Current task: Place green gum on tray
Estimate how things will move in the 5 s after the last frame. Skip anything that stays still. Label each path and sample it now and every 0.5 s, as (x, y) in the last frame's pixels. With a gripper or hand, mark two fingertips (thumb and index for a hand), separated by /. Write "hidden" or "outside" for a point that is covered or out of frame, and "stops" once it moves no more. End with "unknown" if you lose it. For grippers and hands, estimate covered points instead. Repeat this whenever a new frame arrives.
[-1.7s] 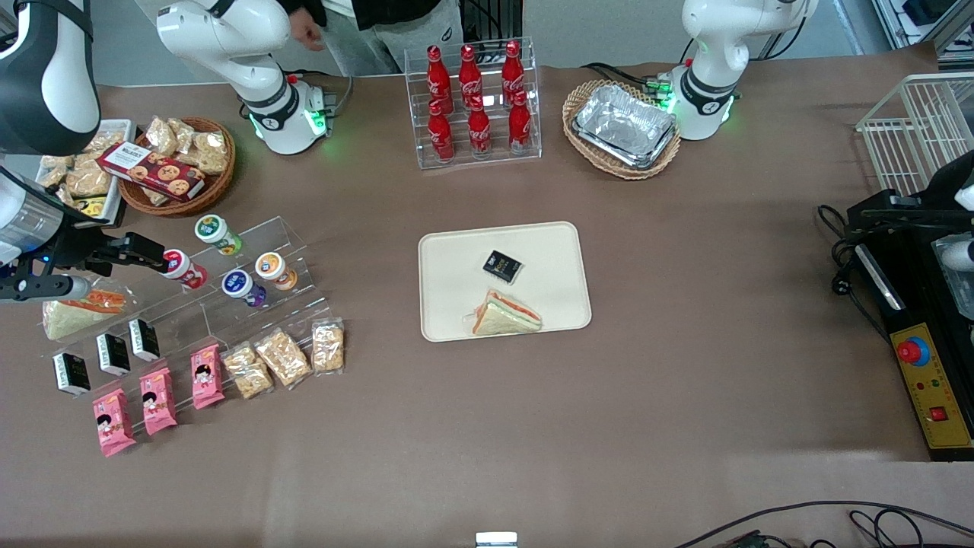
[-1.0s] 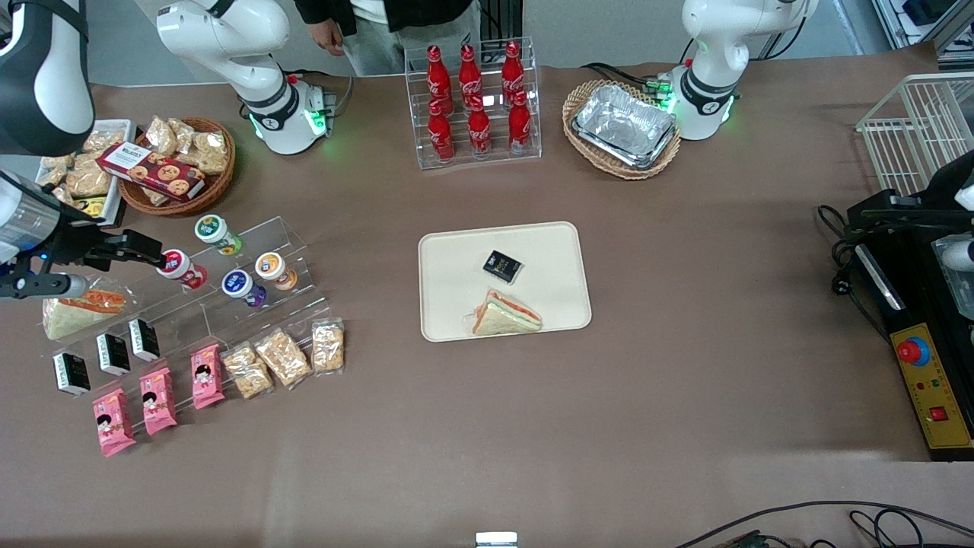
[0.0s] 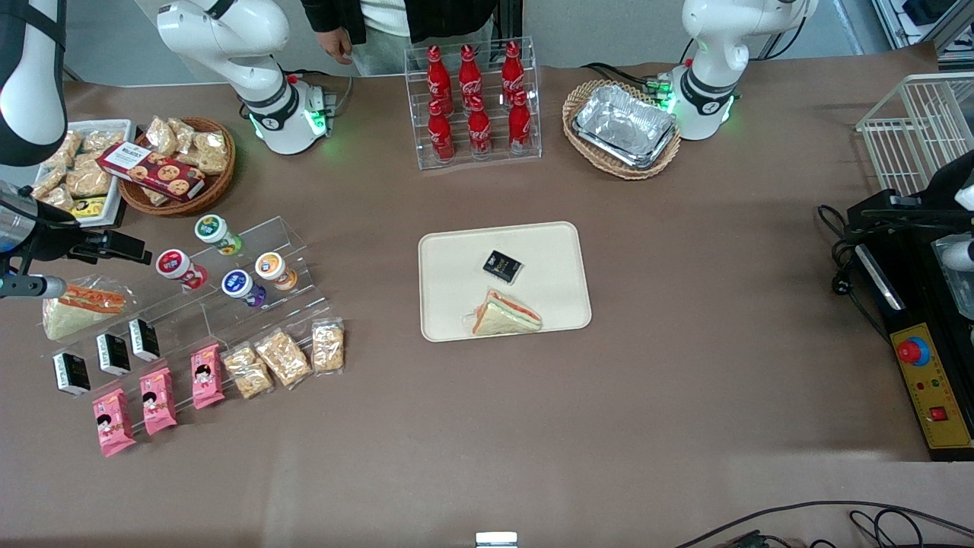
human hand on the left: (350, 53)/(347, 62) (350, 51)/(347, 61) (350, 49)/(347, 60) (350, 49)/(347, 59) outside outside outside (341, 30)/(339, 41) stops
human hand on the right: outside outside outside outside outside outside (490, 15)/(496, 23) (488, 21)/(494, 29) (486, 32)/(491, 39) stops
gripper: (102, 258)/(150, 258) (116, 247)/(164, 249) (136, 218)/(181, 220) (128, 198)/(174, 199) (140, 195)/(188, 194) (167, 190)/(214, 191) (175, 199)/(219, 201) (184, 203)/(226, 205) (191, 206)/(232, 208) (195, 215)/(233, 219) (205, 220)/(237, 223)

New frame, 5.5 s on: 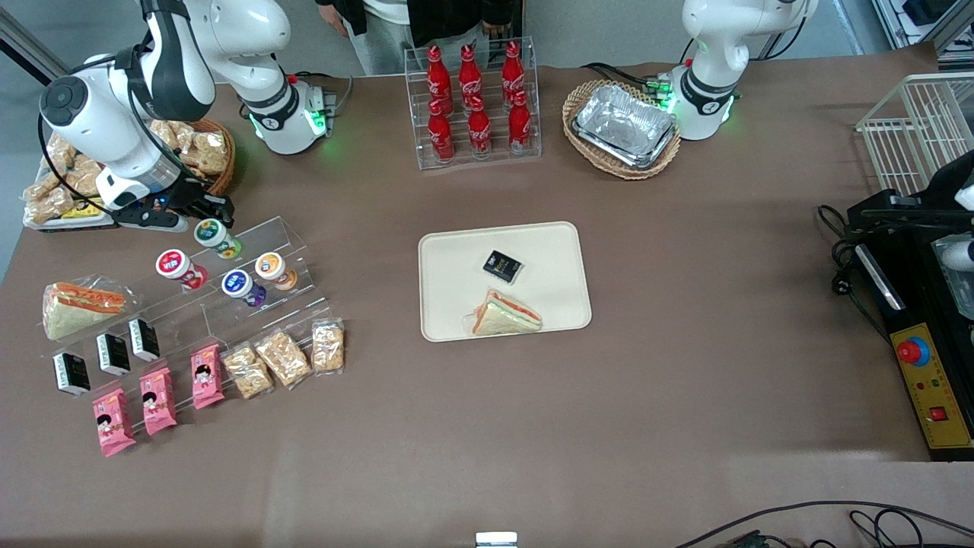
human hand on the left: (344, 27)/(344, 38) (339, 26)/(340, 37) (333, 26)/(335, 37) outside (311, 21)/(314, 30) (332, 20)/(335, 30) (350, 25)/(352, 35) (354, 36)/(356, 45) (348, 41)/(351, 50) stops
gripper: (215, 223)/(232, 224) (217, 224)/(227, 224) (208, 209)/(225, 211) (129, 149)/(174, 152) (114, 158)/(162, 161) (156, 235)/(200, 239) (175, 234)/(216, 239) (184, 232)/(223, 238) (189, 234)/(228, 240) (195, 235)/(226, 240) (199, 237)/(224, 241)

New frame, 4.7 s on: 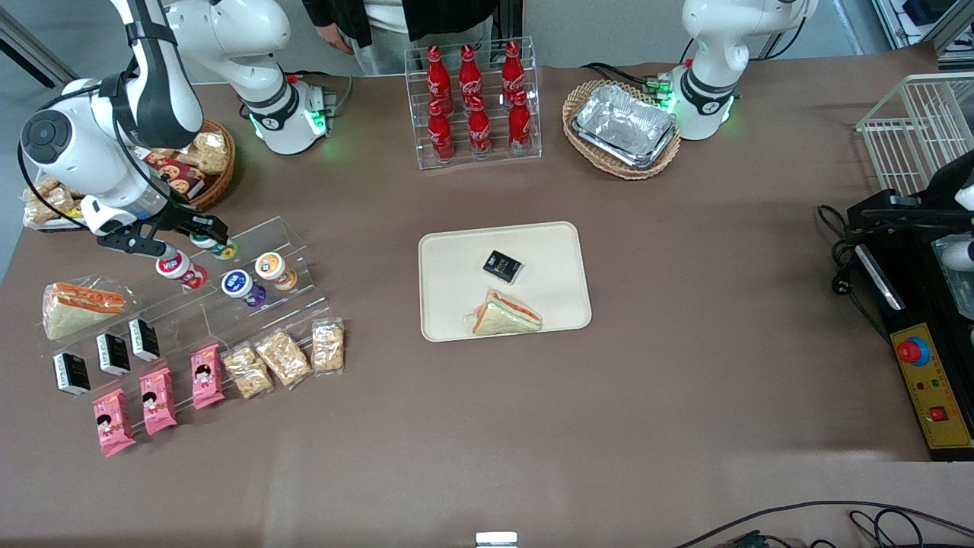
green gum bottle with white lid: (213, 241) (210, 239) (196, 209) (236, 178) (337, 194) (421, 215) (440, 236) (444, 242) stops
human hand on the left: (347, 44)/(350, 53) (342, 43)/(345, 52) (339, 38)/(342, 48) (335, 26)/(338, 37) outside outside outside outside (347, 32)/(349, 43) (348, 27)/(350, 38) outside
human hand on the right: outside outside outside (428, 4)/(419, 11) (452, 14)/(450, 22) (472, 23)/(475, 32) (481, 29)/(485, 38) (485, 31)/(489, 40) (485, 28)/(489, 37) (489, 16)/(494, 23) (495, 3)/(501, 8)
gripper: (197, 236)/(226, 241) (199, 237)/(223, 241) (179, 200)/(205, 203) (225, 165)/(255, 167) (348, 163)/(378, 166) (404, 211)/(431, 211) (432, 231)/(457, 232) (435, 237)/(459, 237) (433, 248)/(458, 248) (419, 247)/(457, 247) (374, 208)/(419, 207)

